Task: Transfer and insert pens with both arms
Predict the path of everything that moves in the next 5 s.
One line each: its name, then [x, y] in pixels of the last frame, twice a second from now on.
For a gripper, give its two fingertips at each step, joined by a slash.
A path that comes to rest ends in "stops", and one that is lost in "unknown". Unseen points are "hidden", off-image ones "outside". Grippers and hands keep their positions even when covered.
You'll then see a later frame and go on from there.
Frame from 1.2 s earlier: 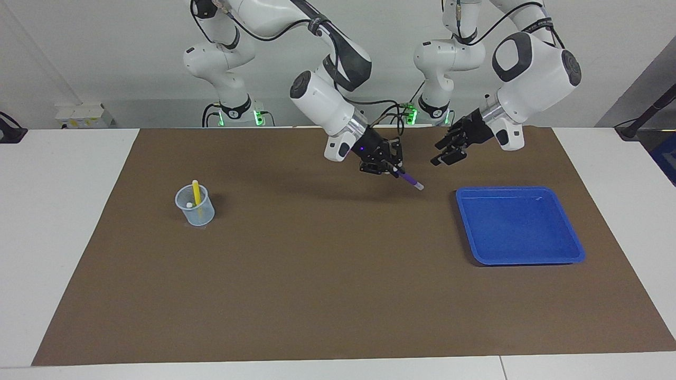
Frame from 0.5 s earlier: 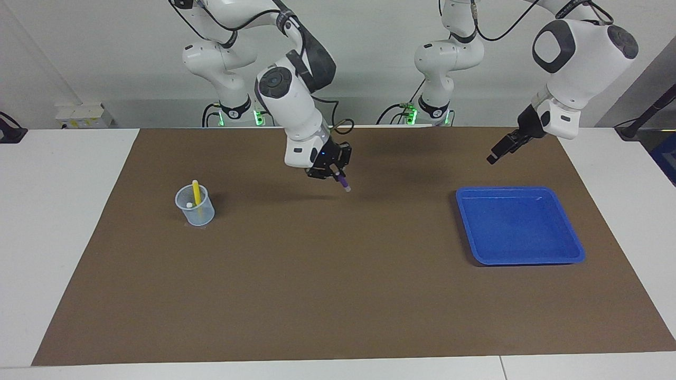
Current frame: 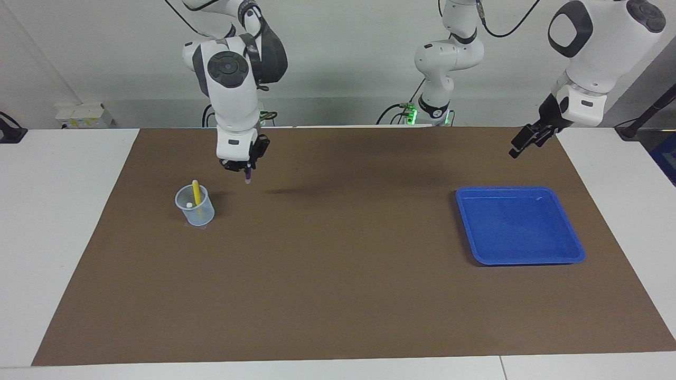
purple pen: [248, 169] [200, 183] [200, 197] [200, 203] stops
robot's left gripper: [514, 155]/[537, 144] [526, 146]/[556, 138] [527, 133]/[560, 127] [529, 132]/[563, 127] [517, 137]/[552, 133] stops
robot's right gripper: [248, 172]/[253, 168] [199, 178]/[204, 174] [196, 186]/[201, 182] [192, 192]/[205, 182] [181, 190]/[212, 173] [185, 181]/[218, 167] [180, 176]/[217, 164] [185, 176]/[221, 165] [184, 174]/[220, 164] [183, 173]/[219, 163] [172, 174]/[208, 165]

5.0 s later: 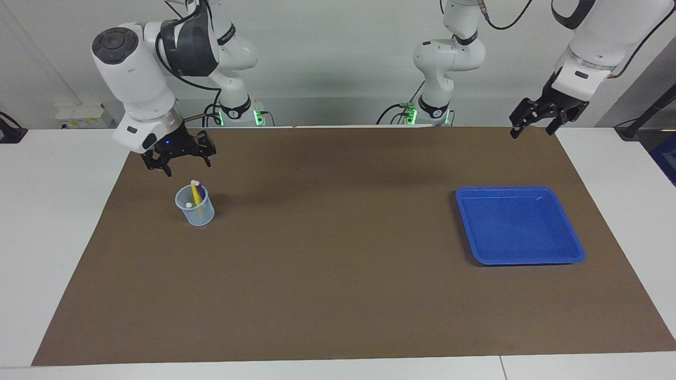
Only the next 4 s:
robot's right gripper: [172, 174]/[208, 165] [174, 173]/[210, 164] [183, 170]/[219, 161] [174, 157]/[211, 149] [172, 157]/[210, 149] [171, 157]/[208, 149] [171, 157]/[208, 149] [167, 151]/[205, 144] [166, 142]/[204, 136]

